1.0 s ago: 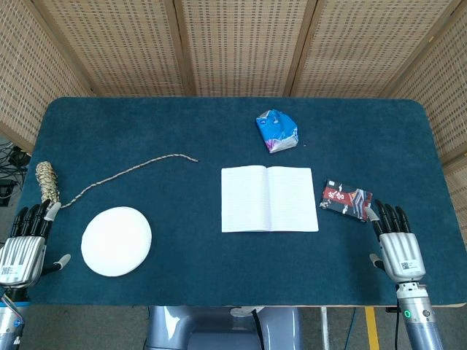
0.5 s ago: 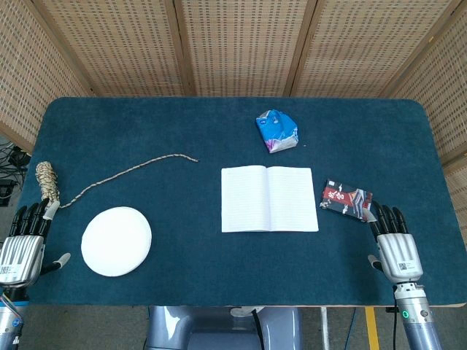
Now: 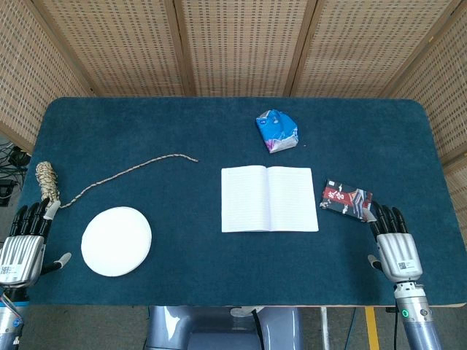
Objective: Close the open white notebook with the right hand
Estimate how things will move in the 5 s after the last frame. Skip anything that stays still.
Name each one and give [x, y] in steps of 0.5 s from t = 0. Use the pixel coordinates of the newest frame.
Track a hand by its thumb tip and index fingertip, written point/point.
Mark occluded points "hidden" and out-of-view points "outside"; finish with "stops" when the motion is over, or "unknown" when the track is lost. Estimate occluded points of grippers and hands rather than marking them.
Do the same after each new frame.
left hand: [70, 254]/[59, 202] [67, 251]/[54, 199] [65, 249]/[50, 197] [64, 248]/[49, 196] [62, 247]/[47, 194] [62, 246]/[47, 194] [62, 246]/[47, 194] [63, 247]/[48, 194] [65, 247]/[50, 195] stops
right hand: [369, 256]/[364, 209] [340, 246]/[329, 199] [300, 240]/[287, 195] [276, 238]/[262, 194] [261, 237]/[247, 195] [255, 235]/[241, 194] [254, 234]/[240, 193] [253, 233]/[239, 193] [252, 231]/[238, 192] [253, 227]/[241, 190] [253, 222]/[245, 190]

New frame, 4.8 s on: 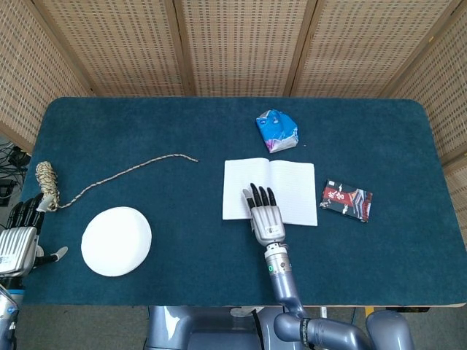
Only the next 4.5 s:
white notebook with yellow spine: [270, 192] [271, 190] [271, 190] [273, 187] [281, 182] [288, 182] [295, 183] [296, 187] stops
right hand: [253, 222]/[244, 190] [253, 220]/[247, 190] [255, 218]/[253, 188] [258, 213]/[260, 182] [266, 207]/[271, 177] [275, 205]/[284, 172] [285, 204]/[299, 169] [300, 200]/[314, 167] [320, 229]/[321, 183] [358, 244]/[352, 198]

